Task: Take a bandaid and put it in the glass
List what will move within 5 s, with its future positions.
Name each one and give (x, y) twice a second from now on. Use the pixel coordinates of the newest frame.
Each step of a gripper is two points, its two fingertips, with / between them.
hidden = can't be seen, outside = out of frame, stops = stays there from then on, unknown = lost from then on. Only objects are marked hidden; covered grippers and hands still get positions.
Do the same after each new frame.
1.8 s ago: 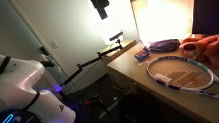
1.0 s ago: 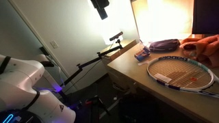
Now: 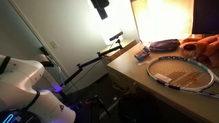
gripper: (116, 4)/(111, 16) (116, 4)/(111, 16) (116, 4)/(111, 16) (117, 3)/(111, 16) outside outside outside outside/(132, 11) stops

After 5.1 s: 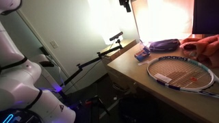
gripper: outside/(132, 11) outside/(138, 6) (150, 3)/(134, 12) (152, 7)/(136, 15) (158, 6)/(143, 15) (161, 8)/(146, 17) (162, 8)/(147, 17) (163, 0)/(152, 12) (157, 4)/(148, 14) (152, 17)/(143, 24) (153, 22)/(144, 28)

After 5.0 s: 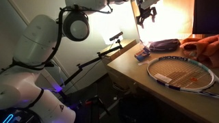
gripper: (153, 22)/(144, 28) (153, 26)/(144, 32) (153, 28)/(144, 33) (152, 29)/(143, 35) (151, 38)/(143, 43) (152, 46)/(144, 50) (151, 53)/(143, 57) (150, 54)/(142, 58) (150, 53)/(142, 57) (151, 53)/(143, 57) (151, 54)/(145, 58)

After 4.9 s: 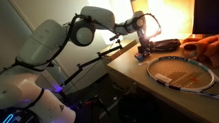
gripper: (152, 54)/(145, 58) (151, 57)/(144, 61) (150, 58)/(144, 62) (150, 57)/(145, 61) (152, 55)/(147, 60) stops

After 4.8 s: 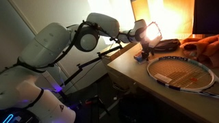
blue bandaid box: (141, 55) (141, 56) (140, 56) (139, 57) (135, 58) stops
small white wrapped bandaid: (143, 62) (143, 62) (142, 62) (140, 63) (136, 64) (134, 66) stops
gripper: (153, 55)/(148, 61) (152, 55)/(148, 61) (151, 55)/(147, 61) (149, 56)/(144, 62) (145, 57)/(140, 64) (140, 58)/(135, 65) (138, 60)/(133, 67) (138, 59)/(133, 67) (137, 61)/(132, 68) (138, 63)/(132, 70) (137, 63)/(132, 70)

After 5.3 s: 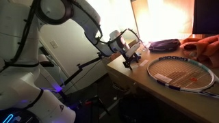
small white wrapped bandaid: (135, 67) (135, 66) (135, 65) (134, 61) (132, 55) (132, 49) (132, 43) (132, 39) (132, 39) (132, 38) (132, 34)
gripper: (138, 63)/(132, 70) (137, 65)/(134, 69) (136, 66)/(136, 66) (134, 61)/(134, 61) (132, 55)/(132, 55) (131, 46)/(131, 47) (130, 40)/(130, 40) (131, 39)/(131, 40) (131, 39)/(131, 40) (131, 38)/(131, 39) (131, 33)/(130, 34)

